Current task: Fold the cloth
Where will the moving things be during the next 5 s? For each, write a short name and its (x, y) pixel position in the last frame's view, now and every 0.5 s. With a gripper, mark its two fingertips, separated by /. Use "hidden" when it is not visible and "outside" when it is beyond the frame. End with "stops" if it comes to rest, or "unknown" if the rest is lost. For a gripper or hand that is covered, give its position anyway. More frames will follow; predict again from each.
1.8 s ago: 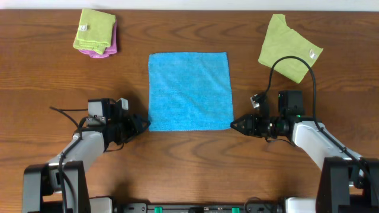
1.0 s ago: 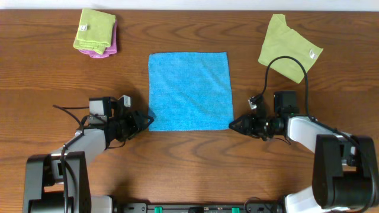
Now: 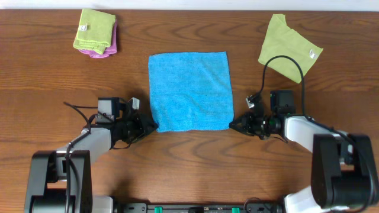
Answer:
blue cloth: (191, 92) (191, 83) (190, 74) (190, 70) stops
robot's left gripper: (157, 126)/(158, 126) (150, 93)/(151, 93) (150, 68)/(150, 68) (149, 42)/(150, 42) (151, 58)/(151, 58) (141, 66)/(160, 60) (154, 56)/(155, 56) (161, 49)/(162, 49) (159, 61)/(160, 61) (159, 70)/(159, 70) (159, 72)/(159, 72)
robot's right gripper: (230, 125)/(230, 125) (232, 100)/(232, 100) (227, 73)/(227, 73) (223, 43)/(223, 43) (227, 62)/(227, 62) (219, 64)/(239, 68) (232, 62)/(232, 62) (220, 57)/(220, 57) (221, 68)/(221, 68) (222, 75)/(222, 75) (221, 76)/(221, 76)

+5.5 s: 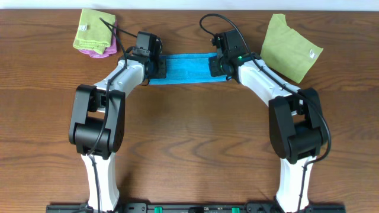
blue cloth: (189, 69) (189, 69) (190, 76) (193, 87) (195, 92) stops
robot's left gripper: (159, 70)/(159, 70) (159, 69)/(159, 69) (160, 78)/(160, 78) (167, 90)/(168, 90) (165, 92)/(166, 92) (163, 90)/(163, 90) (159, 86)/(159, 86) (154, 84)/(154, 84) (160, 87)/(160, 87) (162, 91)/(162, 91) (161, 94)/(161, 94)
robot's right gripper: (217, 63)/(217, 63) (218, 67)/(218, 67) (220, 78)/(220, 78) (221, 90)/(221, 90) (231, 83)/(231, 83) (267, 66)/(267, 66) (290, 73)/(290, 73) (285, 82)/(285, 82) (280, 86)/(280, 86) (279, 87)/(281, 87) (241, 97)/(258, 97)

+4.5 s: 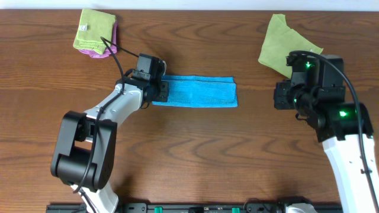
blue cloth: (195, 92) (195, 92) (195, 92) (195, 92) (195, 92) (194, 91) (192, 90) (188, 88) (186, 89) (187, 90) (189, 93)
robot's left gripper: (162, 91)/(162, 91) (161, 94)/(161, 94) (161, 94)/(161, 94) (161, 94)/(161, 94) (161, 94)/(161, 94) (160, 95)/(161, 95) (160, 96)/(161, 96) (160, 96)/(161, 96) (161, 96)/(162, 96) (163, 101)/(164, 101) (166, 106)/(166, 106)
robot's right gripper: (279, 87)/(281, 87) (241, 97)/(258, 97) (229, 97)/(240, 100) (232, 93)/(245, 96) (229, 90)/(239, 95) (226, 94)/(231, 96) (228, 92)/(228, 92) (210, 83)/(210, 83) (206, 85)/(206, 85) (211, 96)/(211, 96) (220, 85)/(220, 85)

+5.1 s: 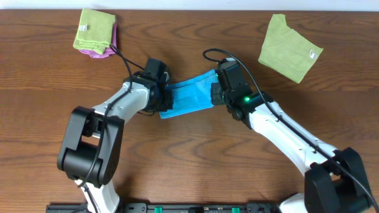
blue cloth: (189, 93) (192, 92) (181, 93) (174, 96) stops
robot's left gripper: (167, 107)/(168, 107) (170, 105)/(171, 105) (135, 78)/(136, 77) (118, 80)/(119, 80) (104, 81)/(104, 81) (104, 81)/(104, 81) (104, 80)/(104, 80) (103, 85)/(116, 79) (132, 109)/(151, 100) (160, 118)/(180, 109) (154, 127)/(172, 109)
robot's right gripper: (221, 87)/(221, 87) (221, 82)/(221, 82) (199, 82)/(199, 82) (176, 98)/(176, 98) (173, 101)/(173, 101) (170, 107)/(172, 105) (153, 123)/(168, 109) (162, 112)/(181, 99) (231, 81)/(264, 67) (270, 94)/(307, 87) (260, 97)/(293, 89)

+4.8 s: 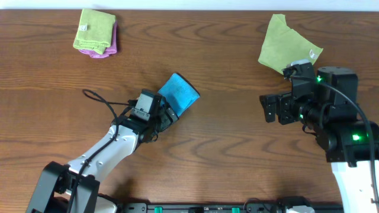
blue cloth: (174, 98) (174, 95) (174, 93) (170, 87) (131, 24) (90, 9) (90, 8) (93, 15) (95, 19) (93, 22) (94, 25)
robot's left gripper: (156, 129)/(175, 114) (161, 123)/(176, 104) (172, 114)/(177, 107) (165, 99)/(165, 98) (122, 17)/(123, 17) (93, 17)/(94, 17) (89, 4)/(89, 4) (95, 12)/(95, 11) (97, 21)/(98, 21) (89, 40)/(105, 26) (90, 49)/(106, 33)
robot's right gripper: (261, 98)/(294, 90) (259, 97)/(292, 88) (249, 98)/(274, 90) (245, 101)/(269, 92) (245, 101)/(269, 92) (246, 102)/(269, 93) (246, 101)/(269, 94) (246, 101)/(269, 95) stops

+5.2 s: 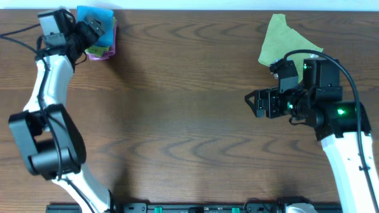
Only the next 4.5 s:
robot's left gripper: (83, 39)/(100, 23) (74, 68)/(95, 51) (64, 67)/(90, 50) (64, 68)/(90, 50) (38, 78)/(75, 65) (66, 123)/(107, 125) (83, 132)/(121, 137) (83, 128)/(119, 130) (76, 130)/(109, 126) (76, 127)/(107, 120)
robot's right gripper: (246, 98)/(270, 94) (247, 98)/(276, 92) (261, 94)/(293, 90) stops

